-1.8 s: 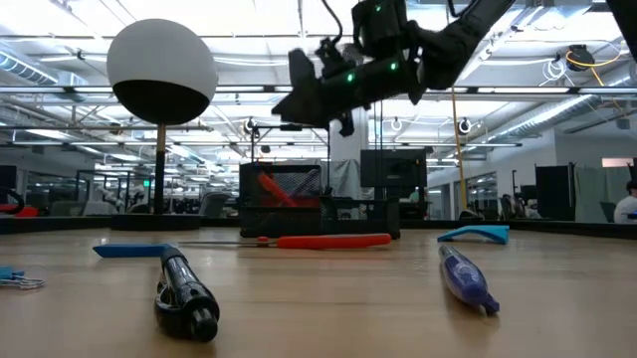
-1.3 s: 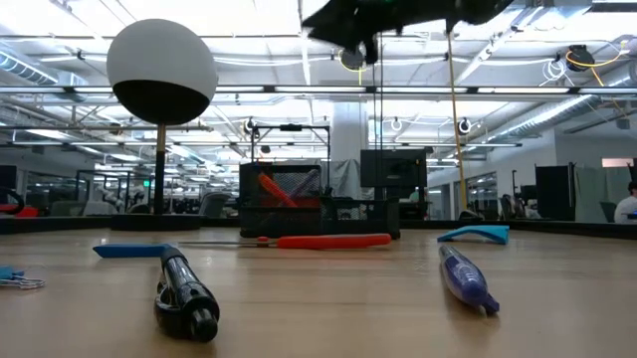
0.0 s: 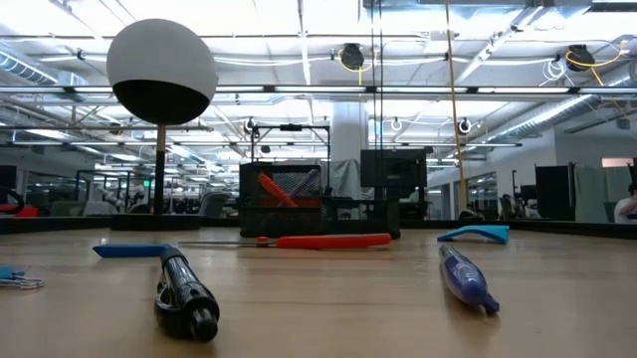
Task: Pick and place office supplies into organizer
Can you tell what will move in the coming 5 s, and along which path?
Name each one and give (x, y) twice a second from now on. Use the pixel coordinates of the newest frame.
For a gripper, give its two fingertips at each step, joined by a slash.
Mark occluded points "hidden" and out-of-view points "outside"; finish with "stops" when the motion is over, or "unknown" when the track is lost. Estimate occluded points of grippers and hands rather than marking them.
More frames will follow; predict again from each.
purple pen: (465, 277) (465, 277) (465, 277) (465, 277) (465, 277) (465, 277) (465, 277) (465, 277) (467, 277) (475, 276) (478, 276)
robot's right gripper: outside outside (400, 7)/(379, 17) (423, 56)/(397, 62) (418, 104)/(388, 110) (437, 119)/(404, 125) (450, 196)/(414, 197) (462, 199)/(422, 200) (509, 272)/(466, 270) (521, 299)/(503, 298) (517, 282)/(506, 282)

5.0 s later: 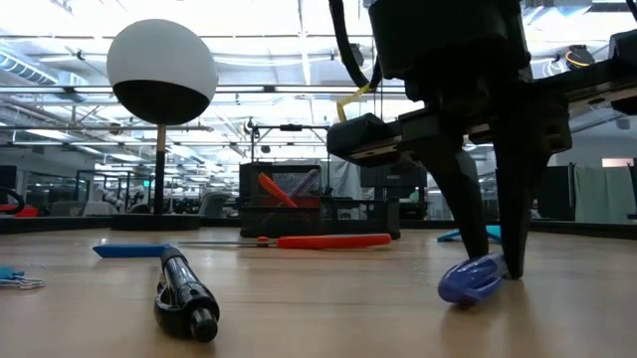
purple pen: (478, 276) (406, 111) (311, 12) hidden hidden hidden hidden hidden hidden hidden hidden
robot's right gripper: (517, 282)/(506, 282) (438, 142)/(430, 144) (297, 1)/(295, 6) outside outside outside outside outside outside outside outside

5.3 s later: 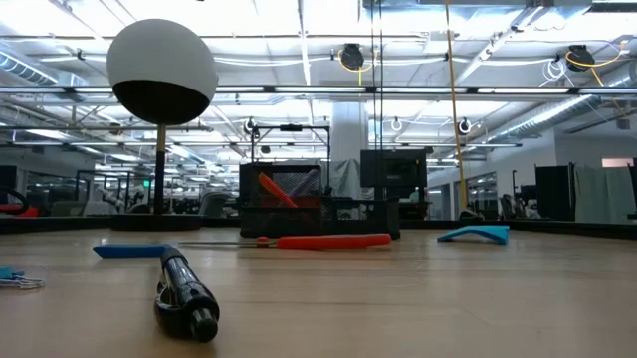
purple pen: hidden (250, 1) (254, 45) (272, 92) (284, 124) (289, 152) (285, 179) (281, 196) stops
robot's left gripper: outside outside (284, 40)/(285, 38) (303, 81)/(304, 80) (312, 115)/(313, 114) (321, 145)/(322, 144) (321, 142)/(326, 134) (315, 103)/(319, 88) (276, 62)/(277, 44) (242, 7)/outside outside

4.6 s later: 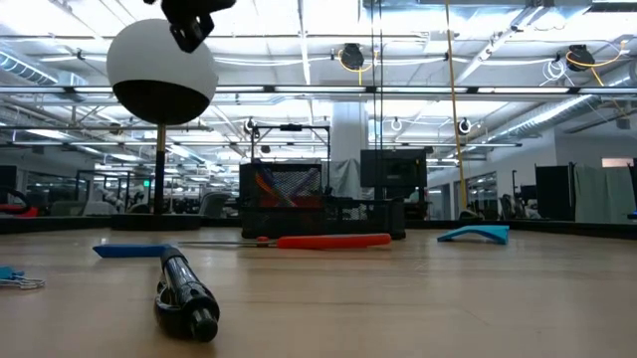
black pen: (185, 293) (185, 293) (185, 293) (185, 293) (185, 293) (185, 293) (185, 293) (193, 293) (208, 284) (265, 161) hidden
robot's left gripper: (233, 2)/outside outside outside (208, 47)/(158, 36) (207, 131)/(152, 128) (216, 135)/(159, 133) (210, 221)/(146, 226) (190, 298)/(150, 304) (170, 292)/(153, 295) (240, 156)/(230, 156) (267, 45)/(263, 42)

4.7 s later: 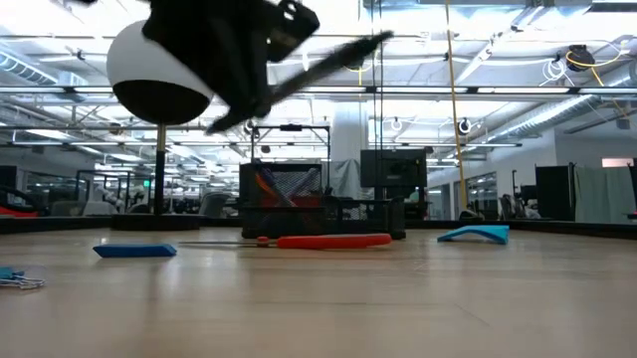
robot's left gripper: (254, 107)/(247, 106) (275, 2)/outside outside outside outside outside outside outside outside outside outside

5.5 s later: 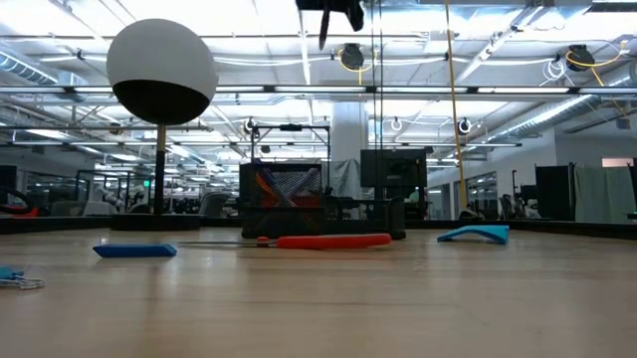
black pen: (327, 3) (309, 47) (292, 83) (300, 112) (310, 152) (317, 186) stops
robot's right gripper: (298, 5)/(298, 6) (279, 52)/(279, 52) (263, 82)/(263, 83) (275, 119)/(275, 119) (281, 139)/(281, 139) (280, 140)/(283, 142) (291, 79)/(294, 83) (323, 19)/(325, 27) (341, 6)/(341, 18) (343, 1)/(343, 14) (347, 34)/(346, 47)

